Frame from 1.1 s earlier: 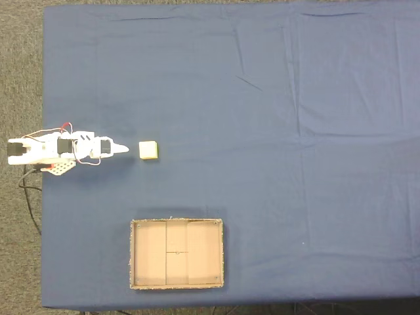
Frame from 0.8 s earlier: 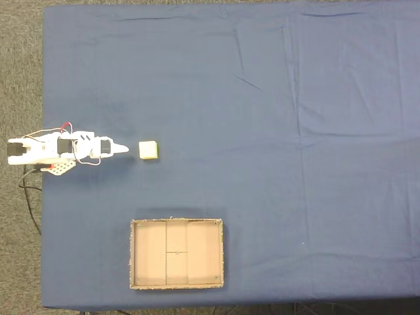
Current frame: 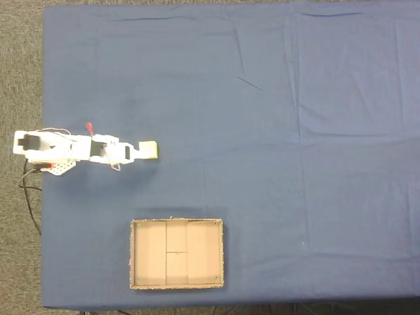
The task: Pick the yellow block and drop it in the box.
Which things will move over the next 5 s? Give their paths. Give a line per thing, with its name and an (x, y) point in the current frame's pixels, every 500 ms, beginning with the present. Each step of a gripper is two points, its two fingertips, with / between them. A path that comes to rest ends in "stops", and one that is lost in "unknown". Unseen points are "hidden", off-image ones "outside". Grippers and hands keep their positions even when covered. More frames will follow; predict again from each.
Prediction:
yellow block: (148, 150) (148, 150) (148, 151) (147, 219) (167, 249) (164, 247) stops
gripper: (132, 159)/(146, 156) (140, 155)/(157, 149) (143, 155)/(154, 152) (143, 236)/(152, 236) (161, 252)/(172, 255) (154, 238)/(166, 241) (132, 155)/(132, 155) (128, 150)/(128, 150) stops

